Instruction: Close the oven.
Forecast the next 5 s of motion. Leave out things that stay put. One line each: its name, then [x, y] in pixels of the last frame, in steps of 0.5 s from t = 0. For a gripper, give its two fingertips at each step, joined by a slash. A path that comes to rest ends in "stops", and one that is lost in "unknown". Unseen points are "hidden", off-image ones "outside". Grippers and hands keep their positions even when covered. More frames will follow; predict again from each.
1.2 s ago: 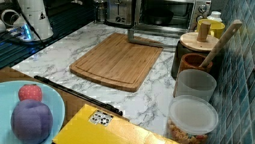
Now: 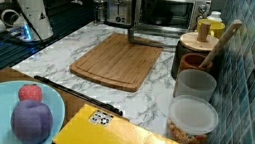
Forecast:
black robot gripper: outside outside [156, 36]/[161, 38] [156, 38]/[160, 40] [155, 40]/[159, 40] [155, 40]/[160, 39] [155, 39]/[161, 37] [157, 41]/[163, 40] [158, 43]/[164, 43] [158, 42]/[163, 41] [157, 41]/[161, 39]

